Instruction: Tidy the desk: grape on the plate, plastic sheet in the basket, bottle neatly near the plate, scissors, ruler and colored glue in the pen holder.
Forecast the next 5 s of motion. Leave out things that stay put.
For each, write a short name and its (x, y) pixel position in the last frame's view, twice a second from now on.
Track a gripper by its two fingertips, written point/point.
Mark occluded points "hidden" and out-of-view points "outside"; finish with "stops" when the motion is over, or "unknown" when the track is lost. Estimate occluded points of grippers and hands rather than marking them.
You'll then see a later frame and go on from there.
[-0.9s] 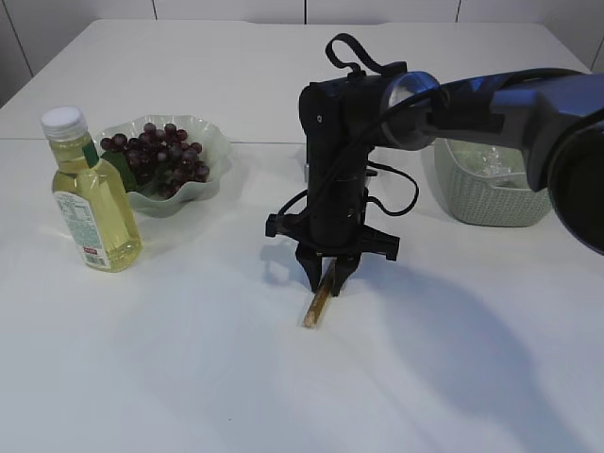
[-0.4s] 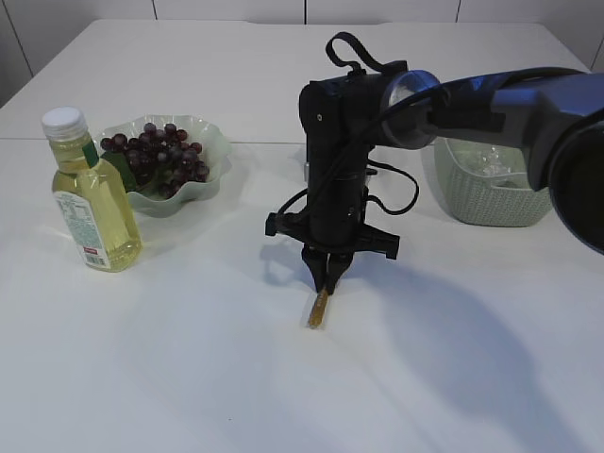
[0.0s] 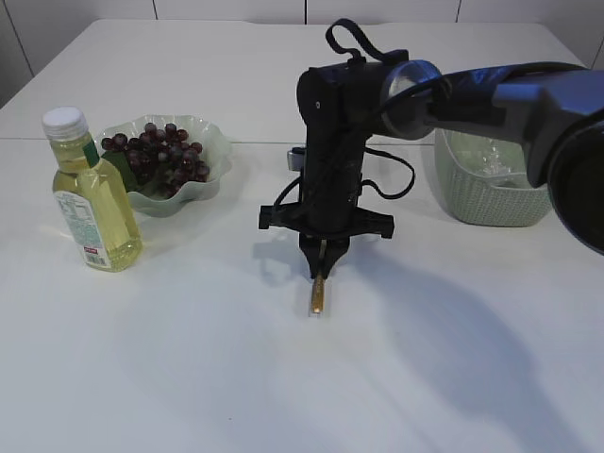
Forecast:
gold glitter glue tube: (320, 277) (317, 244) (391, 247) (388, 174) (385, 102) (376, 45) (344, 54) (336, 61) (340, 61) (335, 135) (335, 138)
robot's right gripper: (317, 274)/(321, 274) (310, 241)/(314, 241) (381, 238)/(385, 237) (400, 225)/(404, 223) (417, 105)/(421, 104) (366, 34)/(370, 33) (335, 60)/(338, 59) (334, 66)/(337, 65) (336, 68)/(342, 67) (334, 66)/(358, 62) (343, 39)/(371, 42)

